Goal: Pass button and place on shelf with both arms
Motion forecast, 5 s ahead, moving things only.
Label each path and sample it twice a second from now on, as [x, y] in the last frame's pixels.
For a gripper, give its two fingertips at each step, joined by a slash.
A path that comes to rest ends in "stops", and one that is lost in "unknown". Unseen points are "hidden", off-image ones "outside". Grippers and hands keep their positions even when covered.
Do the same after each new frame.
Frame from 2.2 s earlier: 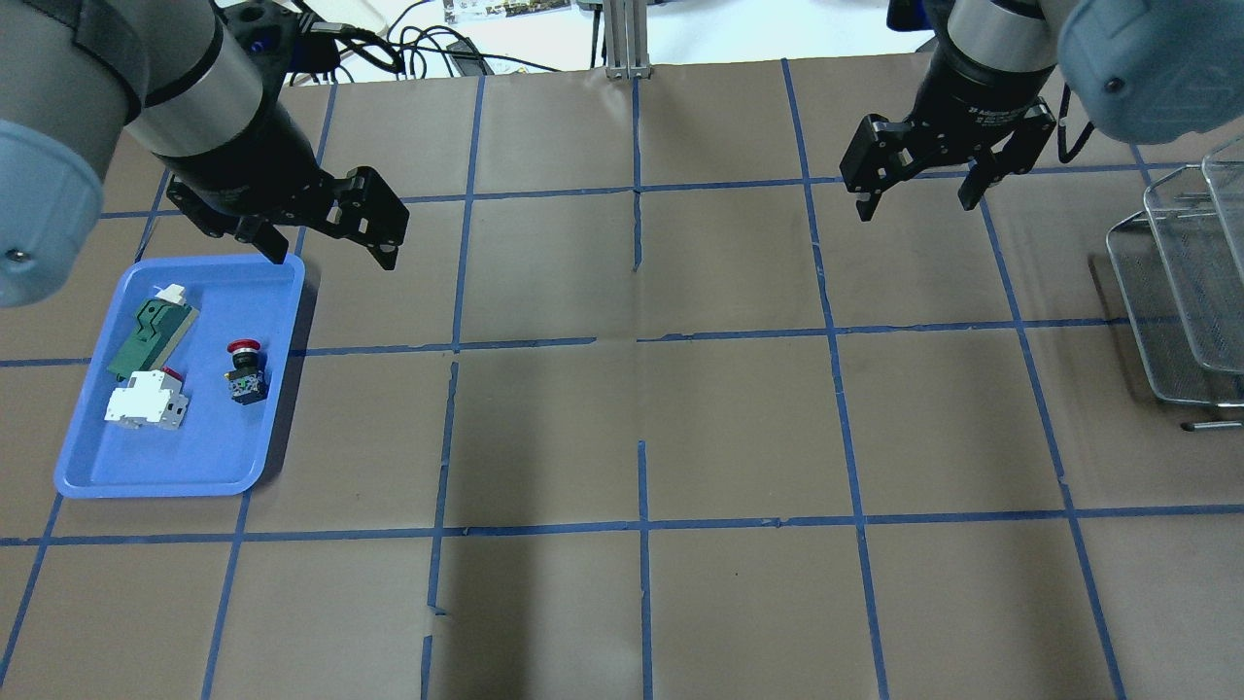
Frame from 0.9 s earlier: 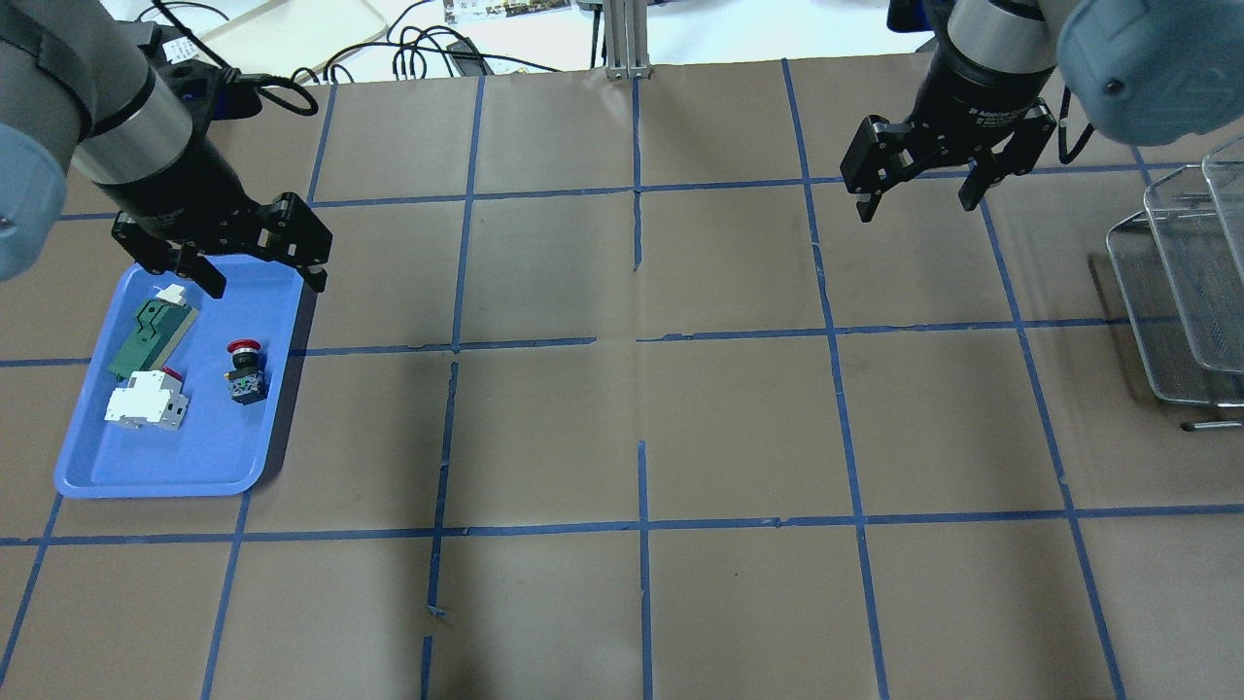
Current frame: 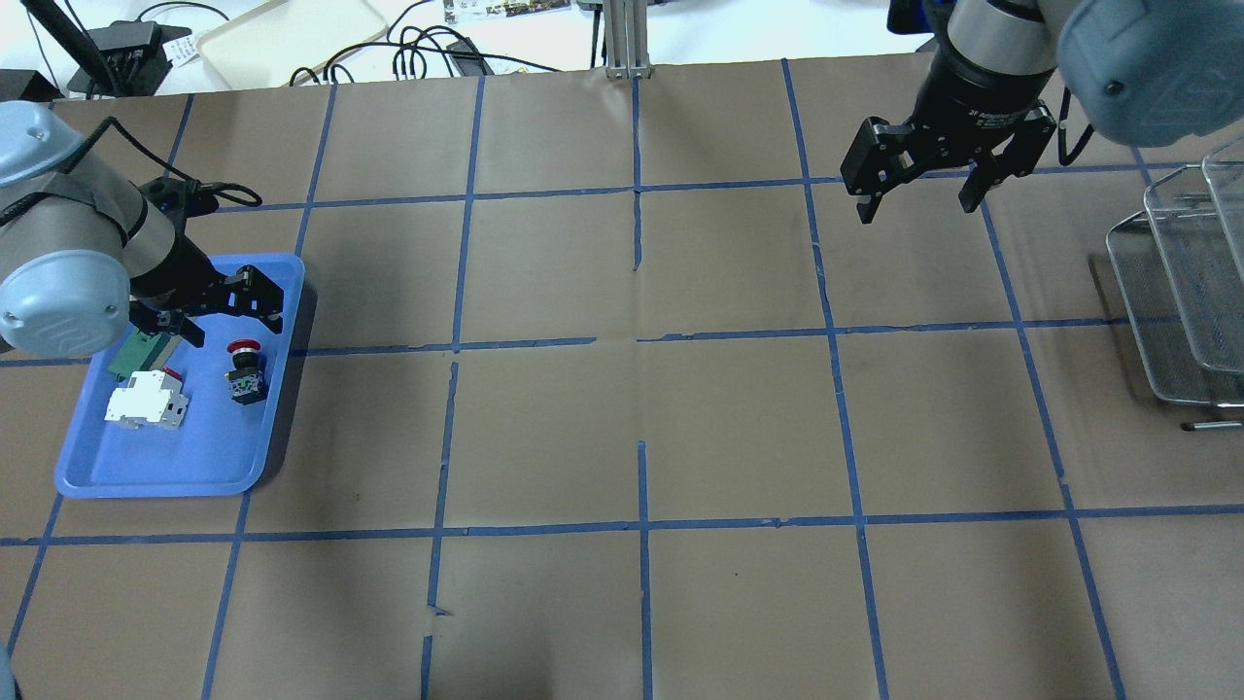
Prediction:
red-capped push button: [245, 371] [245, 371] [245, 371] [245, 371] [245, 371] [244, 371] [240, 370] [253, 347] [317, 289] [452, 244] [581, 224]
robot's left gripper: [205, 341]/[276, 327] [203, 359]/[271, 344] [207, 379]/[271, 362] [208, 382]/[270, 365] [211, 387]/[265, 373] [218, 391]/[268, 379] [231, 390]/[259, 384] [234, 374]/[262, 370] [299, 302]/[328, 305] [441, 248]/[463, 263] [566, 227]/[575, 254]
robot's right gripper: [868, 217]/[962, 206] [868, 218]/[962, 207] [867, 219]/[961, 209] [867, 221]/[962, 210] [868, 221]/[962, 210] [867, 220]/[962, 210] [867, 220]/[962, 210] [866, 220]/[961, 209] [866, 220]/[960, 209] [870, 215]/[965, 204] [900, 174]/[994, 174]

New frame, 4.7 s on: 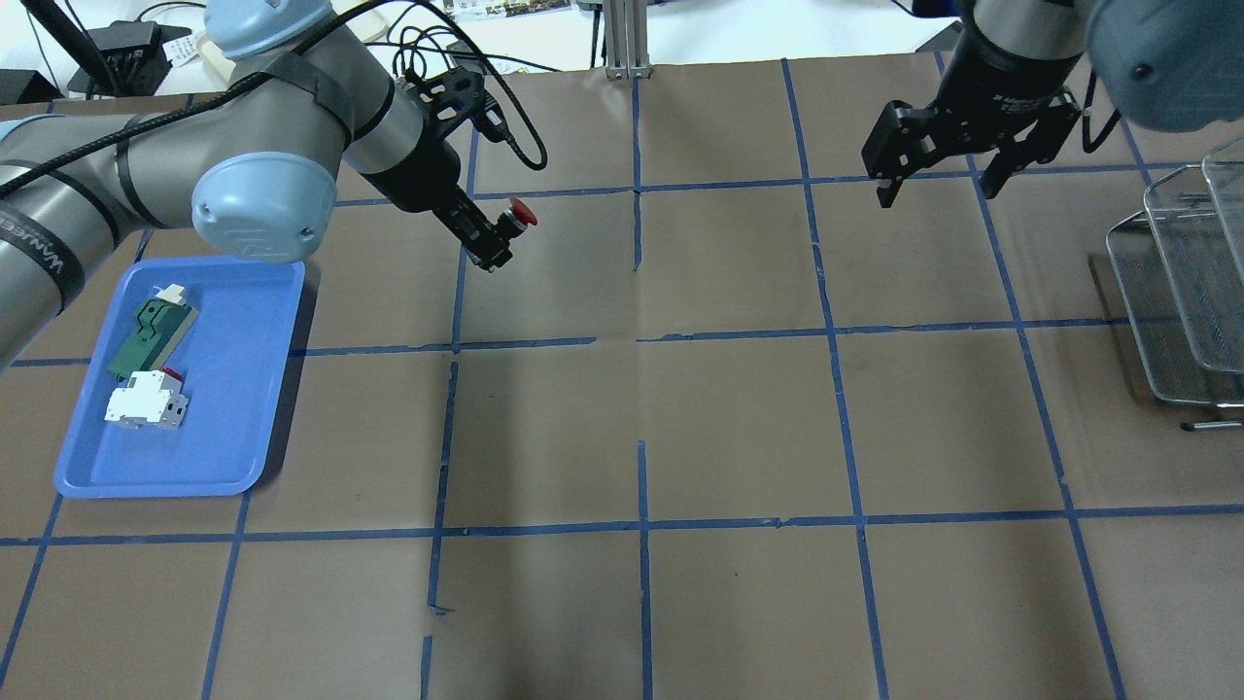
red-capped push button: [505, 229] [611, 223] [635, 237] [659, 250] [671, 258] stops
robot's left gripper: [488, 238]/[505, 258] [605, 226]/[612, 255] [646, 255]/[651, 284] [653, 260]/[658, 288] [656, 258]/[661, 288] [655, 268]/[660, 298] [657, 263]/[661, 294] [659, 260]/[662, 292] [660, 263]/[663, 295] stops
robot's right gripper: [887, 200]/[983, 191] [891, 178]/[983, 179] [887, 194]/[960, 168] [850, 215]/[900, 171] [808, 243]/[838, 181] [786, 260]/[795, 186] [746, 292]/[744, 213] [720, 295]/[720, 215] [715, 298]/[715, 219] [703, 308]/[701, 229] [683, 315]/[684, 238]

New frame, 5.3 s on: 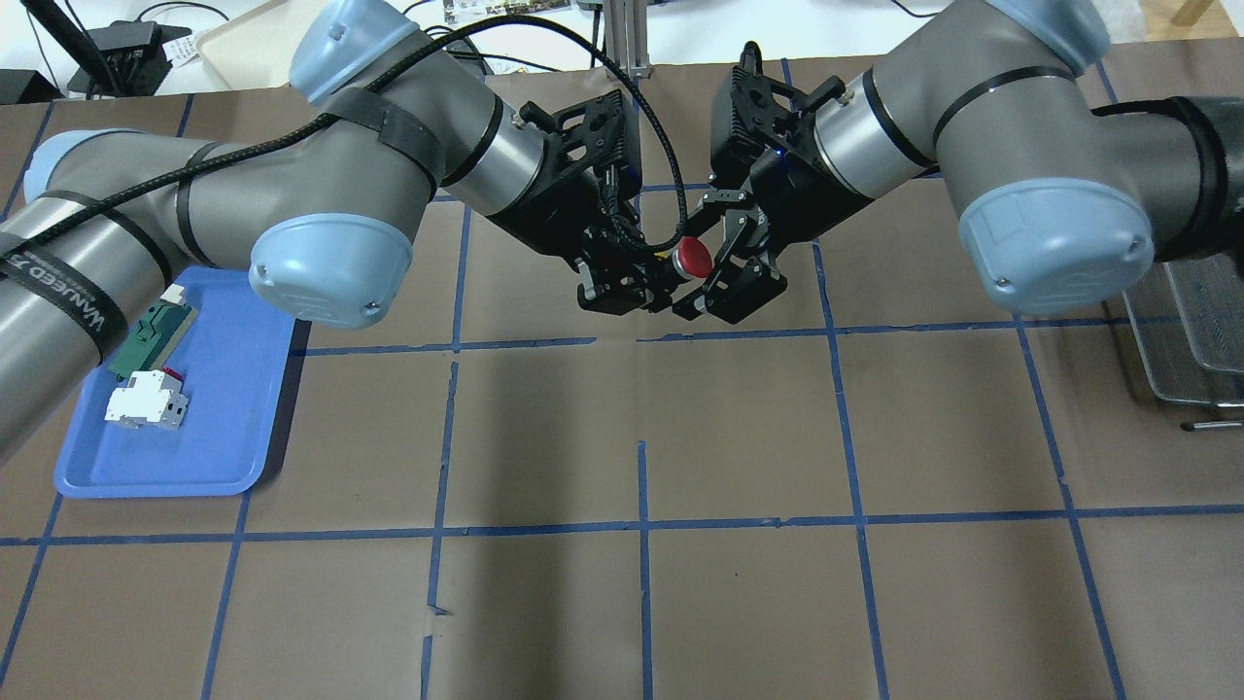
red-capped push button: [673, 266] [673, 263] [674, 259] [742, 250] [824, 239] hidden hidden hidden hidden hidden hidden
robot's left gripper: [660, 270]/[663, 302] [660, 267]/[663, 300] [657, 262]/[661, 301] [643, 240]/[650, 315] [582, 252]/[600, 324] [498, 262]/[552, 323] [405, 268]/[498, 294] [351, 235]/[453, 237] [348, 228]/[450, 229] [344, 209]/[443, 210] [343, 207]/[443, 208]
robot's right gripper: [680, 314]/[684, 239] [674, 297]/[676, 255] [674, 286]/[675, 255] [688, 283]/[690, 252] [893, 248]/[894, 219] outside outside outside outside outside outside

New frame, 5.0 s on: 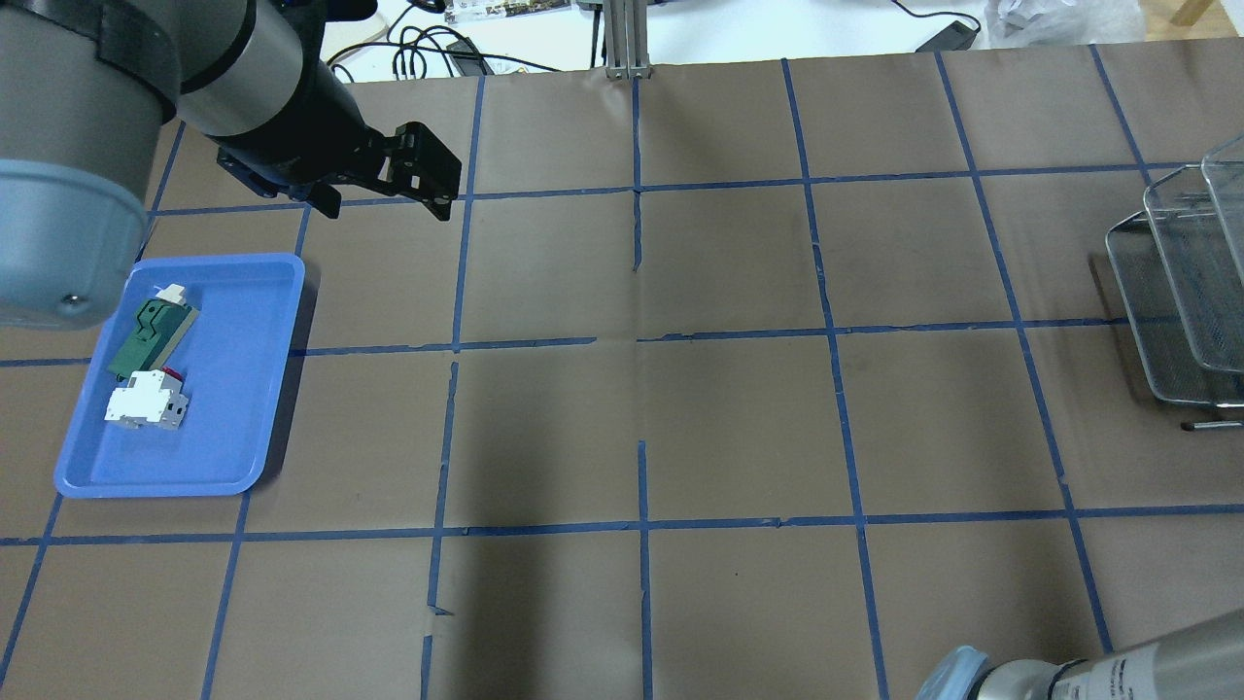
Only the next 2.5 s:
robot's left gripper: [343, 208]/[443, 208] [340, 198]/[441, 197] [342, 184]/[443, 178] stops
robot's right gripper: outside outside [1059, 210]/[1121, 144] [904, 189]/[1012, 159] [926, 149]/[1039, 145] [920, 159]/[1030, 162]

